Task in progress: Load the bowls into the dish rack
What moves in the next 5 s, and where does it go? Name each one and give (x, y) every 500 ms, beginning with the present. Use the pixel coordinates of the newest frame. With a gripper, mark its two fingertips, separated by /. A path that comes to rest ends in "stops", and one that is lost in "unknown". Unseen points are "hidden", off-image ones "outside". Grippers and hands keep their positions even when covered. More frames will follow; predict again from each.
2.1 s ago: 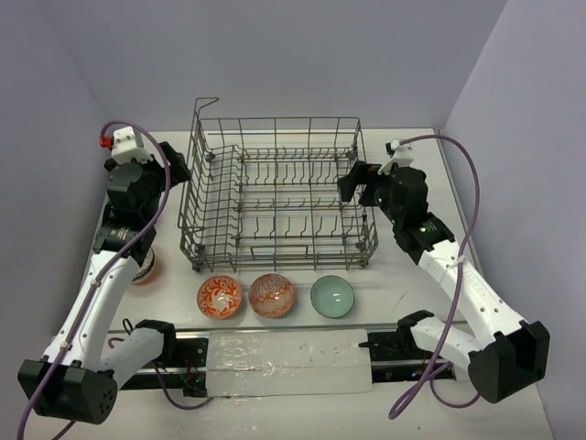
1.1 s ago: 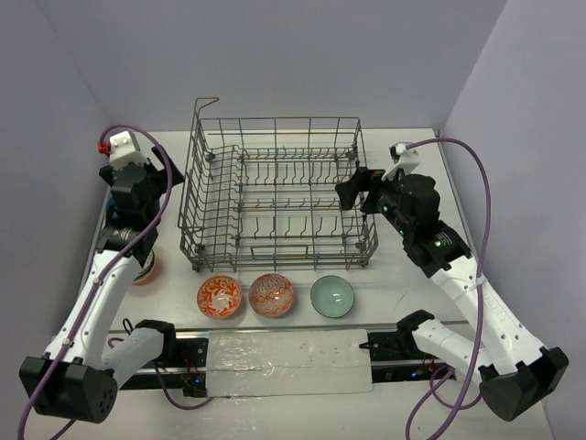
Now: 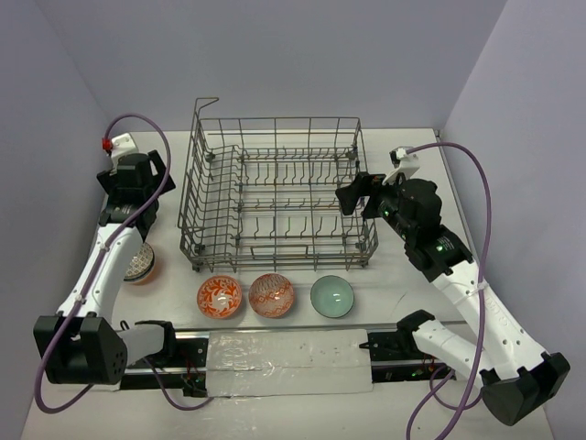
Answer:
robot's left gripper: (127, 192)/(159, 177) (131, 196)/(162, 182) (133, 201)/(161, 187) (135, 205)/(160, 192) (137, 207)/(159, 195) (138, 210)/(158, 200) (137, 212)/(155, 202) (138, 211)/(151, 204) (137, 211)/(149, 205) (137, 207)/(146, 203) (138, 206)/(143, 203)
robot's right gripper: (337, 190)/(367, 188) (337, 190)/(366, 188) (336, 191)/(365, 189) (336, 191)/(366, 189) (337, 192)/(366, 189) (340, 191)/(365, 190) (344, 191)/(363, 190) (348, 191)/(359, 190) stops

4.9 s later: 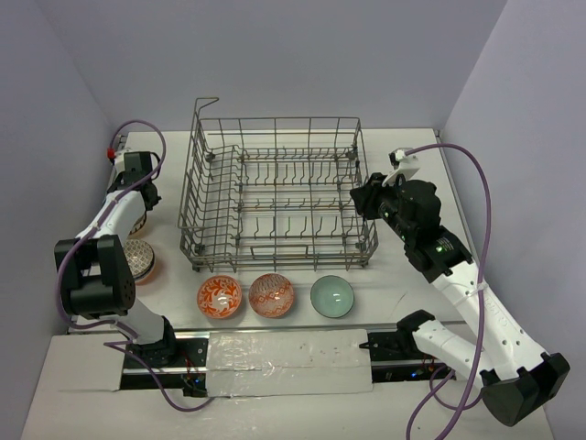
blue bowl: hidden (126, 214) (126, 215) (126, 216) (124, 214) (122, 212) (122, 209) (124, 206) (123, 199) (125, 178) (129, 149)
robot's left gripper: (138, 206)/(144, 204) (139, 206)/(141, 204) (140, 206)/(141, 205) (142, 205)/(143, 205) (141, 205)/(143, 204) (139, 203)/(141, 202) (141, 202)/(142, 201) (144, 200)/(145, 200) (146, 194)/(148, 194) (144, 175)/(146, 175) (149, 147)/(150, 146)

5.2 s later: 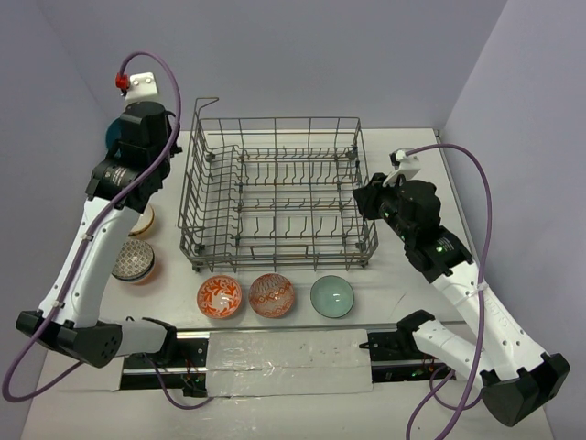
blue bowl: (130, 137) (189, 139) (248, 141) (288, 142) (319, 141) (333, 137) (344, 136) (346, 139) (347, 141) stops
robot's left gripper: (160, 135)/(162, 134) (220, 133)/(222, 133) (266, 138)/(267, 138) (305, 140)/(306, 140) (326, 139)/(327, 139) (341, 134)/(341, 133) (349, 134)/(349, 134) stops
robot's right gripper: (354, 191)/(358, 190) (357, 190)/(361, 189) (361, 188)/(366, 188) (368, 186)/(373, 186) (371, 186)/(375, 186) (372, 186)/(376, 186) (371, 186)/(375, 186) (369, 187)/(373, 187) (364, 188)/(368, 188) stops

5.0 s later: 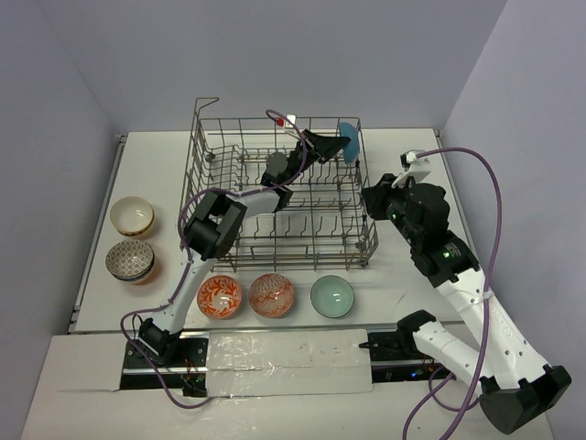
robot's left gripper: (349, 137)/(349, 137) (343, 141)/(343, 141) (343, 142)/(343, 141) (345, 141)/(345, 141) (345, 142)/(345, 141) (345, 141)/(345, 141) (342, 142)/(342, 141) (339, 141)/(339, 141) (338, 141)/(338, 140) (337, 137)/(337, 137) (335, 133)/(335, 132)

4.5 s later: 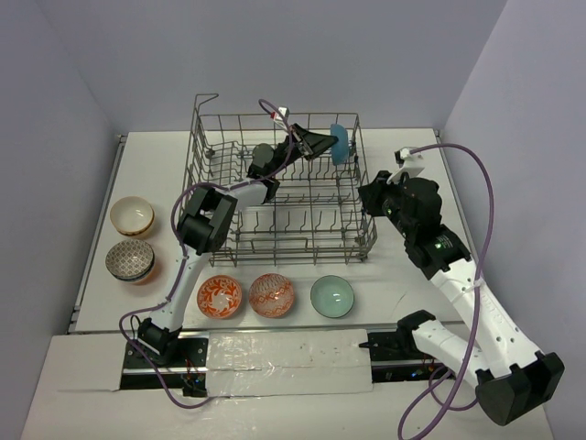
robot's left gripper: (337, 137)/(337, 137) (335, 133)/(335, 132) (336, 130)/(336, 130) (341, 133)/(341, 133) (347, 132)/(347, 132) (348, 127)/(348, 127) (345, 126)/(345, 125) (343, 130)/(343, 130) stops

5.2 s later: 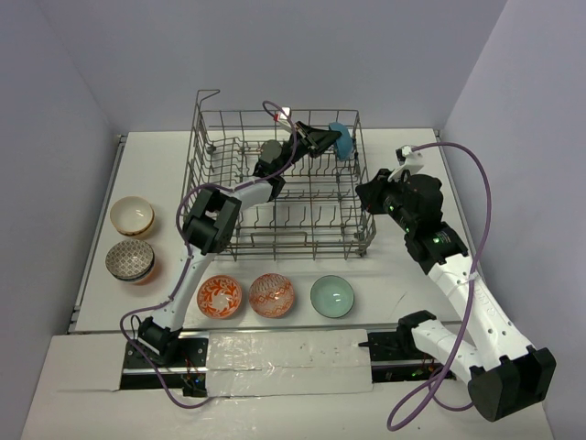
blue bowl: (341, 141) (341, 141) (342, 140) (344, 139) (347, 138) (346, 138) (346, 139) (336, 137) (309, 138) (275, 141) (261, 141)
robot's left gripper: (340, 133)/(340, 132) (340, 132)/(340, 131) (342, 132)/(342, 132) (345, 132)/(345, 132) (347, 131)/(347, 131) (345, 133)/(345, 132) (344, 134)/(345, 134) (347, 133)/(347, 133) (312, 133)/(313, 133) (284, 145)/(284, 145) (268, 141)/(269, 141)
robot's right gripper: (357, 187)/(361, 187) (356, 187)/(360, 187) (357, 187)/(361, 187) (356, 187)/(360, 187) (356, 187)/(360, 187) (356, 187)/(360, 187) (348, 190)/(353, 189) (339, 195)/(345, 194) (328, 199)/(334, 197) (294, 225)/(305, 216) (280, 236)/(288, 225)

